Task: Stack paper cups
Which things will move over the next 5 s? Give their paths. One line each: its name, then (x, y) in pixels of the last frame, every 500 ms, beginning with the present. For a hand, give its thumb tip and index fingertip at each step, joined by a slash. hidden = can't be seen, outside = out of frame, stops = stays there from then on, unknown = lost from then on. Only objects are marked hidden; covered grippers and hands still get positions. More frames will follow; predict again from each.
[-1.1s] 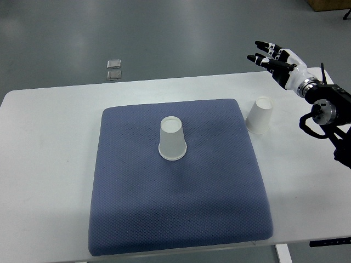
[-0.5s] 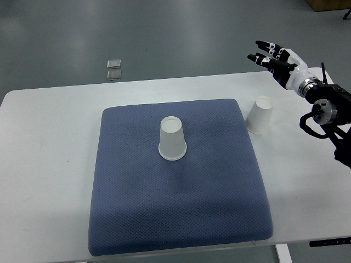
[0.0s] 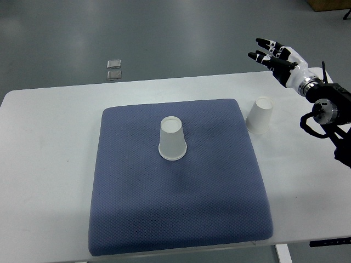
white paper cup: (259, 116) (259, 116) (259, 116) (259, 116) (259, 116) (259, 116) (259, 116) (256, 104) (248, 78) (201, 77) (180, 93)
five-fingered robot hand: (261, 60)/(256, 40) (259, 62)/(254, 41) (256, 72)/(250, 50) (251, 96)/(243, 73) (253, 112)/(242, 90) (259, 119)/(246, 99) (265, 119)/(252, 100) (261, 105)/(250, 89) (254, 78)/(244, 60) (210, 76)/(195, 56) (189, 91)/(170, 74)

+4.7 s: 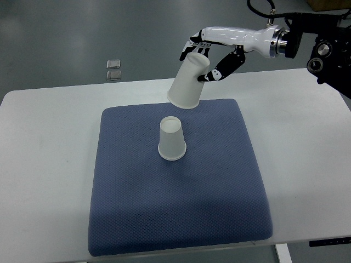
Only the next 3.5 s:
white paper cup: (188, 81) (176, 100) (171, 113) (171, 118) (172, 131) (172, 136) stops
five-fingered robot hand: (198, 79)/(180, 60) (184, 98)/(164, 82) (177, 112)/(156, 99) (177, 117)/(156, 104) (186, 122)/(160, 106) (204, 105)/(184, 87) (229, 74)/(222, 56) (244, 56)/(245, 37)

